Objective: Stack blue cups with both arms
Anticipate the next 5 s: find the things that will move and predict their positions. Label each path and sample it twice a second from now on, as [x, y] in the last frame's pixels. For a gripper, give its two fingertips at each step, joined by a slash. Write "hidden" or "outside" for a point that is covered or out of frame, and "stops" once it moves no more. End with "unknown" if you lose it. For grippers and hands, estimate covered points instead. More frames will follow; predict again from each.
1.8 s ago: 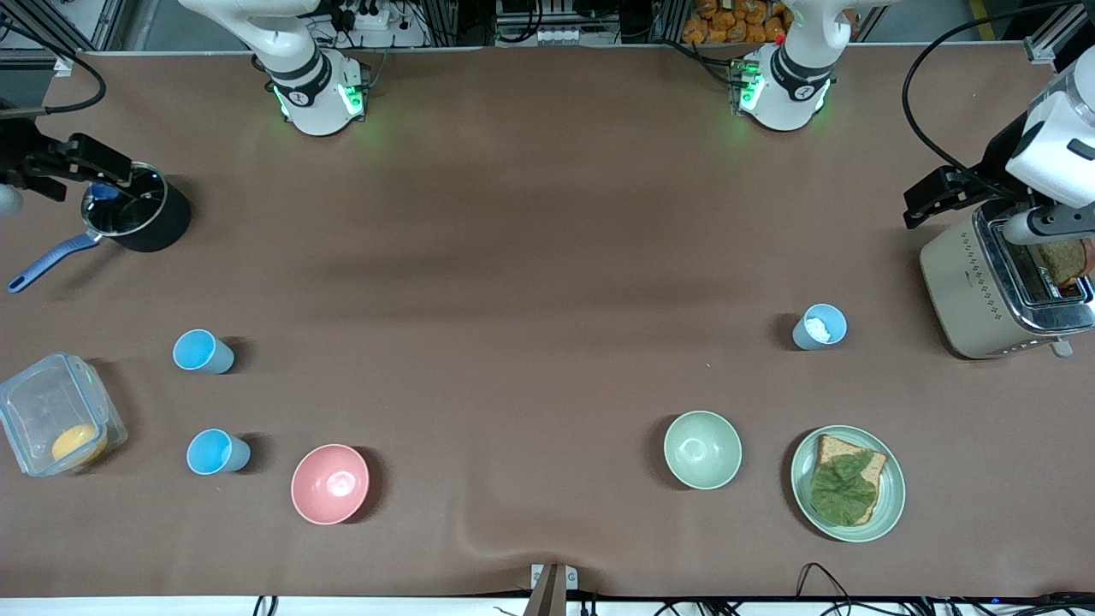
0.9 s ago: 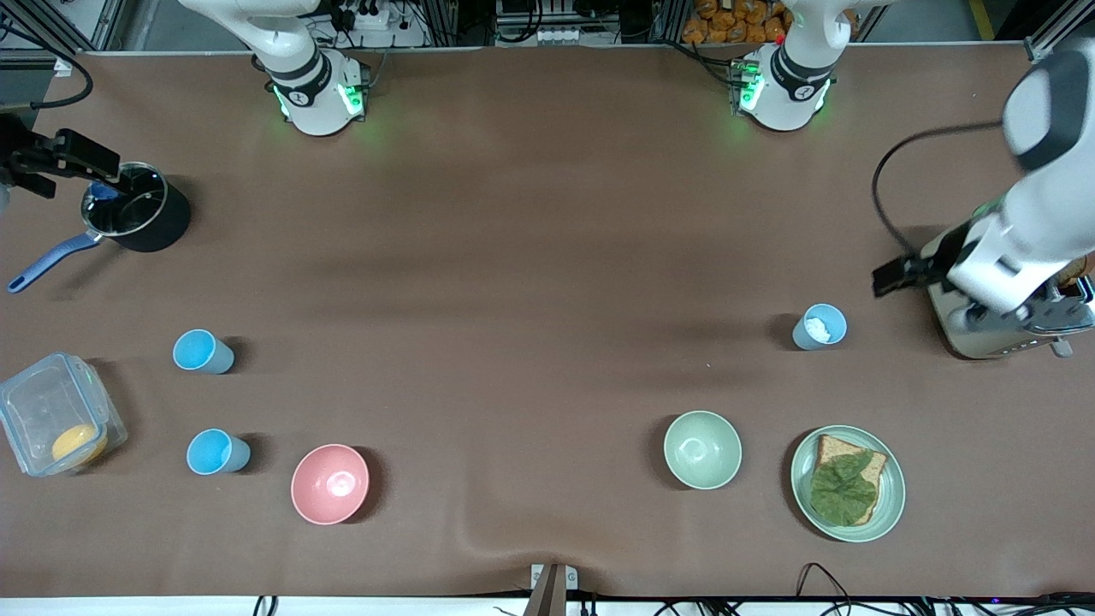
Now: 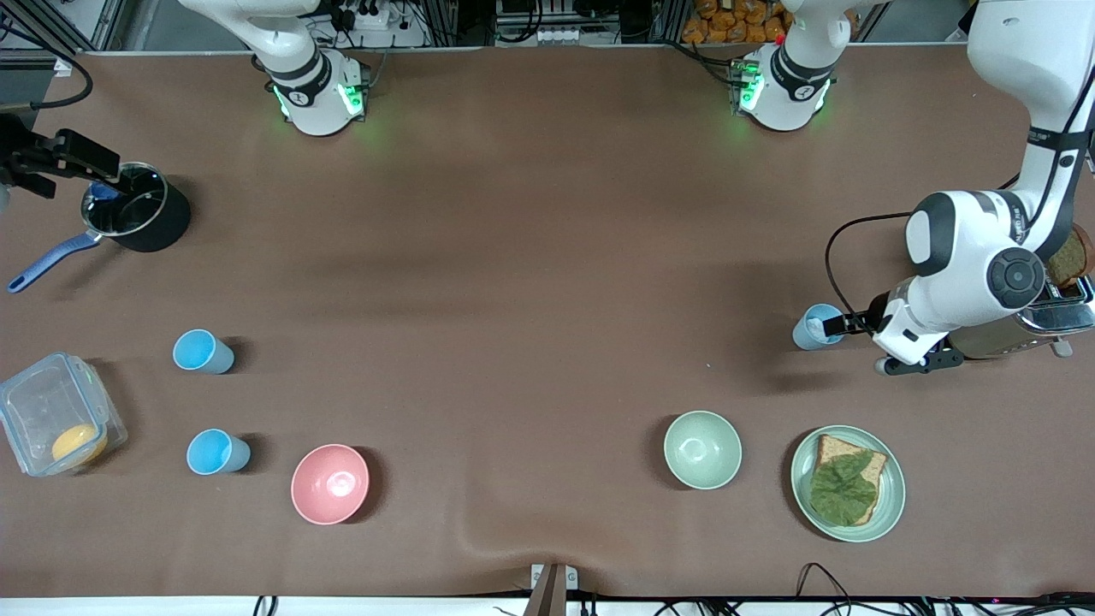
pale blue cup with white contents: [819, 327] [818, 328] [806, 329] [748, 326] [626, 293] [583, 292] [552, 292] [562, 296] stops
robot's left gripper: [828, 332]/[873, 325] [824, 331]/[854, 327] [826, 330]/[828, 330] [764, 329]/[765, 329] [637, 290]/[639, 289] [576, 280]/[578, 279] [561, 285]/[565, 284] [569, 301]/[603, 281] [684, 300]/[731, 271] [825, 298]/[887, 283] [913, 272]/[982, 263]
robot's right gripper: [58, 192]/[128, 188] [74, 211]/[139, 209] [100, 244]/[157, 246] [128, 279]/[177, 285] [142, 321]/[188, 328] [143, 337]/[187, 346] [152, 342]/[194, 350] [165, 341]/[207, 349] [177, 341]/[205, 346] [190, 342]/[192, 343] [185, 334]/[188, 334]

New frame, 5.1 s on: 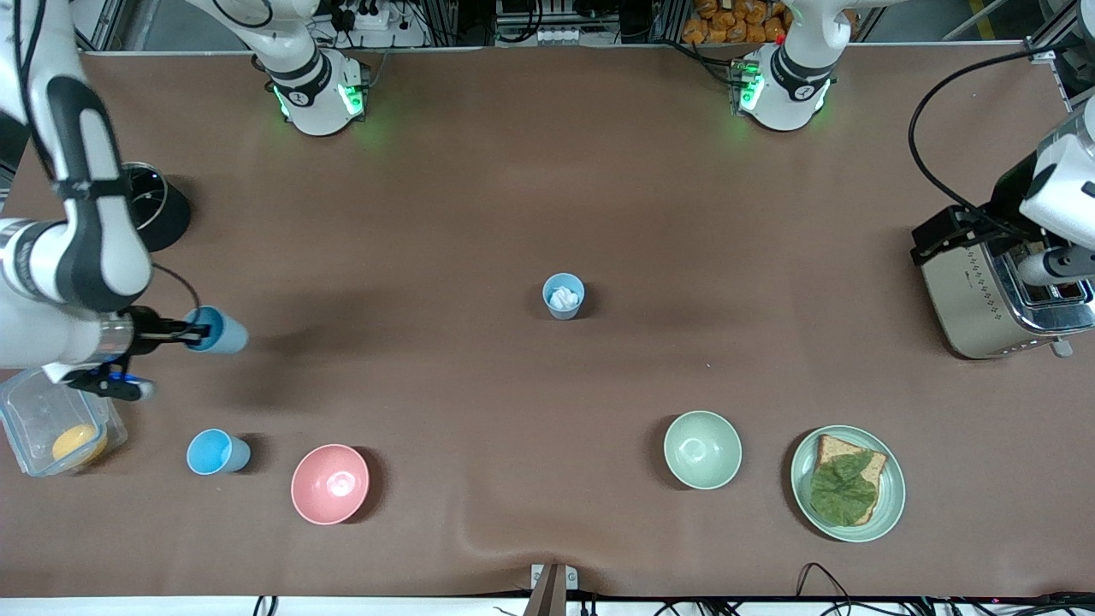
blue cup: [216, 332] [347, 322] [449, 309] [506, 301] [557, 294] [561, 288] stops
robot's right gripper: [202, 330]/[205, 330] [335, 318]/[338, 319] [443, 302]/[446, 304] [507, 288]/[509, 290] [543, 279]/[545, 281] [548, 275]/[550, 277] [547, 276]/[549, 278] [553, 274]/[555, 276] [549, 273]/[557, 282] [535, 262]/[566, 296] [409, 270]/[454, 301]

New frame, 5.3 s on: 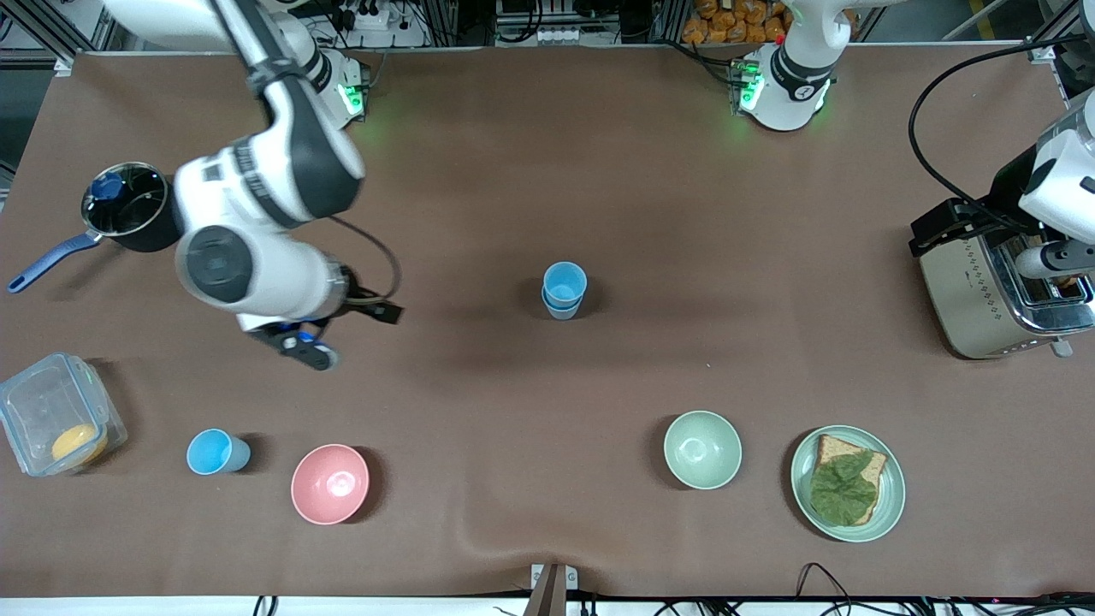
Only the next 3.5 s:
robot's right gripper: [341, 285]/[390, 309] [250, 285]/[303, 296] [164, 272]/[221, 276] [106, 249]/[169, 246] [66, 232]/[134, 229] [43, 224]/[113, 222] stops

